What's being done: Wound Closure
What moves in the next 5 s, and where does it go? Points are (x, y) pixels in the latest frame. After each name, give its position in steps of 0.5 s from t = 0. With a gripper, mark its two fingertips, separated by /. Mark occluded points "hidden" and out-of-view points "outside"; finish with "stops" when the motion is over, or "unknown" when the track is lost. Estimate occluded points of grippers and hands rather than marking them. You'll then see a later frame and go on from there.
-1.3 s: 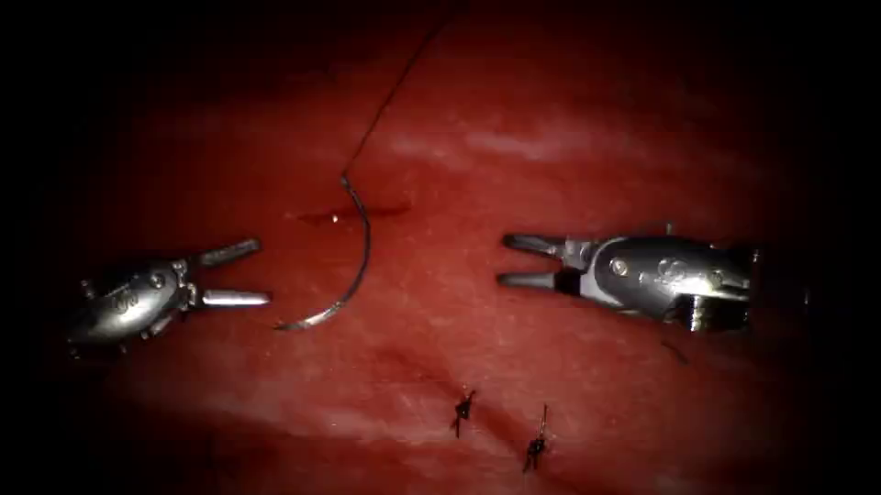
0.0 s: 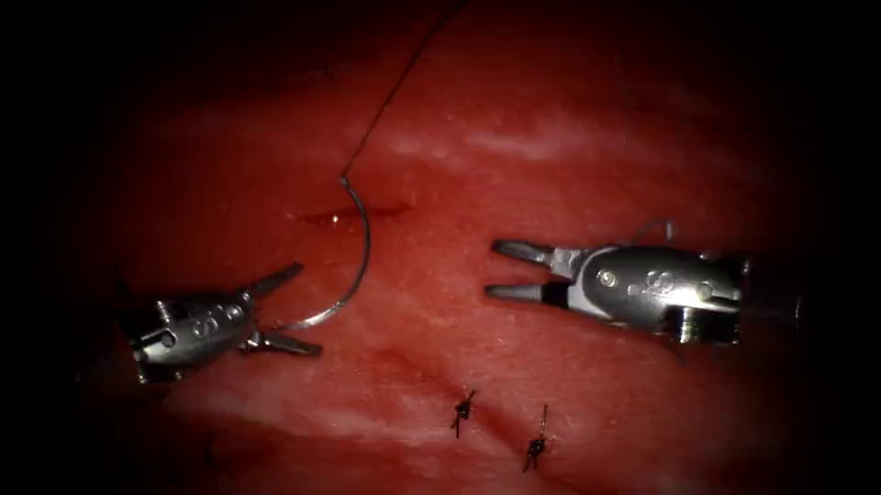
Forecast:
curved suture needle with thread: (348, 265) (352, 249) (355, 233) (361, 223) (363, 224) (364, 225) (371, 240) (417, 266) (432, 274) (407, 268) (396, 270)
left gripper: (300, 268)/(321, 351) (306, 267)/(322, 327) (313, 266)/(324, 303) (321, 268)/(328, 287) (325, 263)/(332, 280) (329, 264)/(336, 280) (314, 246)/(341, 318) (308, 214)/(334, 339) (342, 210)/(349, 331) (394, 226)/(384, 320) (414, 252)/(407, 307)
right gripper: (493, 246)/(486, 290) (481, 232)/(468, 286) (468, 218)/(450, 281) (454, 193)/(432, 264) (406, 160)/(388, 229) (373, 170)/(362, 212) (374, 183)/(368, 208) (433, 205)/(429, 229) (452, 216)/(451, 241) (427, 214)/(429, 239) (417, 224)/(419, 248)

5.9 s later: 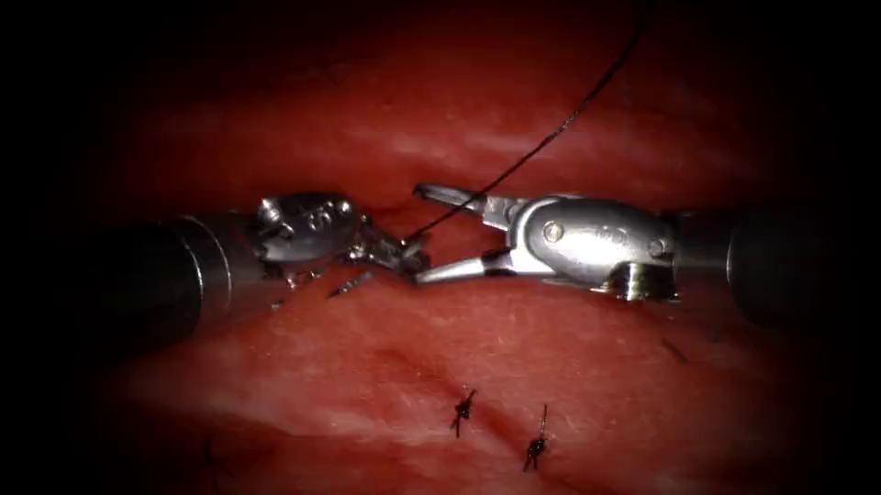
curved suture needle with thread: (383, 269) (379, 265) (374, 261) (382, 249) (396, 198) (340, 165) (324, 168) (307, 170) (304, 175) (305, 188) (308, 207)
left gripper: (425, 253)/(420, 272) (419, 242)/(415, 261) (413, 231)/(410, 250) (384, 221)/(389, 264) (297, 208)/(329, 321) (326, 262)/(341, 312) (339, 259)/(352, 307) (351, 256)/(364, 302) (354, 258)/(366, 305) (350, 261)/(362, 308) (345, 261)/(355, 307)
right gripper: (416, 190)/(416, 279) (406, 178)/(400, 254) (396, 166)/(384, 230) (387, 174)/(371, 200) (380, 134)/(372, 158) (313, 109)/(310, 131) (299, 117)/(298, 138) (286, 125)/(286, 146) (284, 129)/(283, 149) (283, 142)/(282, 163) (284, 164)/(284, 184)

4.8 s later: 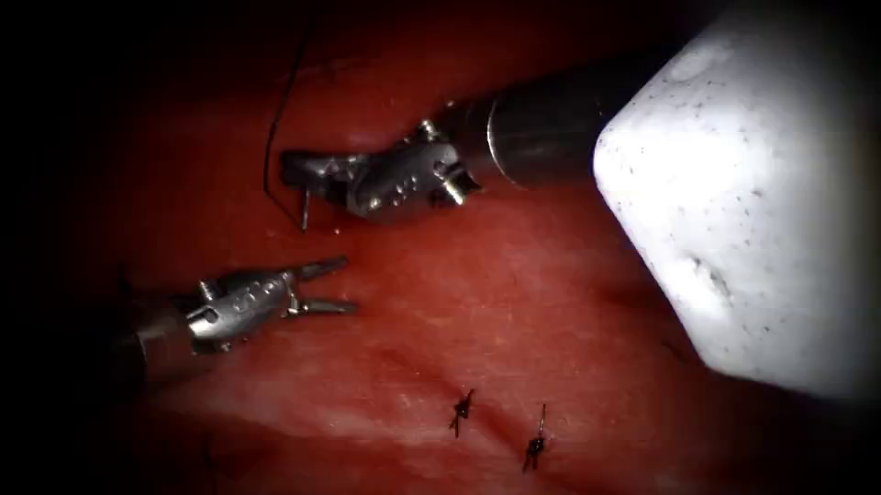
curved suture needle with thread: (306, 202) (309, 214) (306, 220) (317, 199) (319, 189) stops
left gripper: (347, 261)/(358, 308) (342, 260)/(352, 306) (342, 259)/(352, 304) (349, 255)/(361, 297) (350, 262)/(362, 300) (340, 261)/(351, 298) (337, 257)/(349, 293) (346, 250)/(358, 285) (354, 244)/(363, 279) (350, 246)/(356, 281) (334, 251)/(339, 284)
right gripper: (282, 158)/(282, 177) (284, 173)/(284, 192) (282, 180)/(282, 198) (294, 157)/(292, 178) (297, 147)/(294, 169) (295, 145)/(292, 167) (295, 144)/(292, 166) (295, 143)/(292, 164) (294, 143)/(290, 164) stops

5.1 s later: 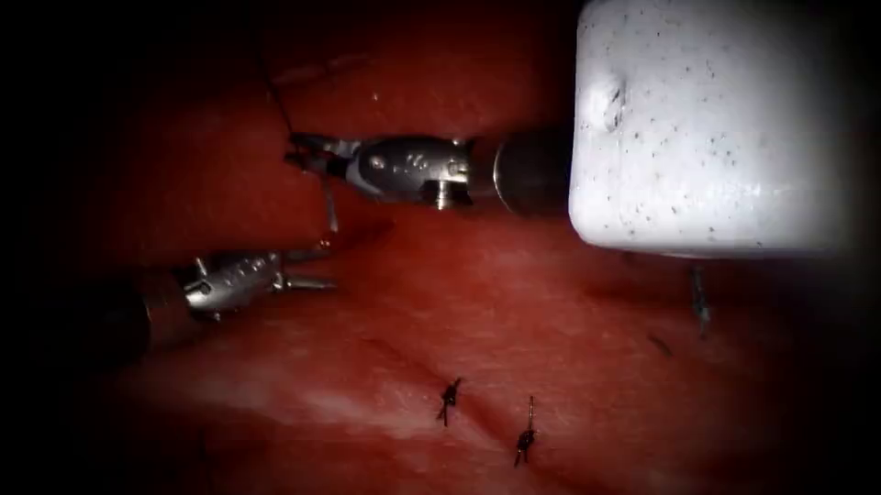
curved suture needle with thread: (322, 186) (322, 190) (303, 206) (306, 221) (318, 230) (329, 230) (337, 261) (348, 281) (357, 256) (358, 231) (362, 208)
left gripper: (330, 252)/(336, 285) (322, 250)/(328, 282) (303, 276)/(311, 310) (298, 295)/(306, 331) (301, 284)/(309, 321) (303, 283)/(311, 318) (301, 283)/(309, 318) (305, 280)/(311, 314) (326, 263)/(334, 297) (338, 252)/(347, 285) (336, 249)/(344, 283)
right gripper: (290, 138)/(286, 158) (297, 146)/(295, 166) (286, 165)/(285, 184) (288, 179)/(287, 198) (298, 190)/(296, 208) (307, 193)/(306, 210) (315, 228)/(315, 245) (323, 250)/(325, 267) (328, 219)/(330, 239) (327, 190)/(328, 211) (329, 173)/(329, 194)

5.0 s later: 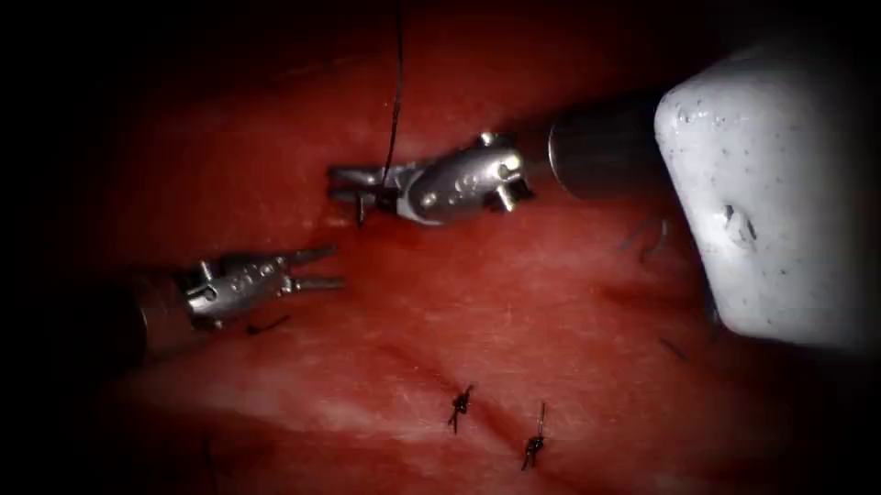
curved suture needle with thread: (362, 208) (355, 191) (345, 178) (335, 166) (333, 163) (333, 190) (333, 225) (333, 229) (333, 225) stops
left gripper: (336, 249)/(344, 283) (337, 247)/(346, 281) (337, 247)/(346, 281) (338, 248)/(346, 281) (336, 250)/(344, 283) (314, 252)/(322, 284) (286, 255)/(293, 286) (290, 259)/(297, 289) (302, 260)/(309, 294) (316, 255)/(322, 297) (330, 248)/(334, 298)
right gripper: (329, 173)/(329, 194) (322, 154)/(322, 175) (311, 144)/(312, 164) (303, 131)/(305, 151) (305, 115)/(305, 136) (308, 138)/(308, 159) (312, 172)/(311, 192) (317, 154)/(312, 192) (326, 130)/(316, 185) (344, 131)/(335, 182) (362, 132)/(352, 181)

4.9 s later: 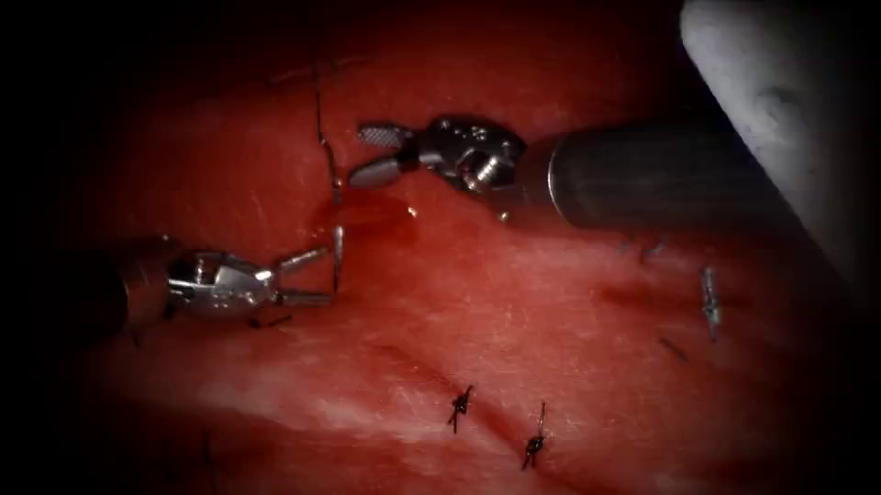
curved suture needle with thread: (336, 220) (336, 218) (336, 219) (336, 217) (337, 213) (336, 218) (334, 236) (329, 261) (318, 294) (308, 282) (304, 199)
left gripper: (328, 252)/(332, 300) (338, 232)/(344, 289) (334, 225)/(339, 296) (343, 236)/(347, 290) (356, 251)/(359, 279) (360, 265)/(362, 279) (350, 279)/(352, 295) (337, 301)/(338, 320) (319, 336)/(319, 355) (309, 340)/(309, 360) (336, 271)/(337, 294)
right gripper: (359, 132)/(350, 180) (371, 134)/(360, 182) (373, 140)/(362, 187) (373, 142)/(362, 189) (374, 143)/(363, 190) (374, 144)/(363, 192) (373, 145)/(363, 193) (379, 150)/(370, 198) (394, 159)/(388, 207) (403, 166)/(396, 214) (385, 166)/(374, 208)

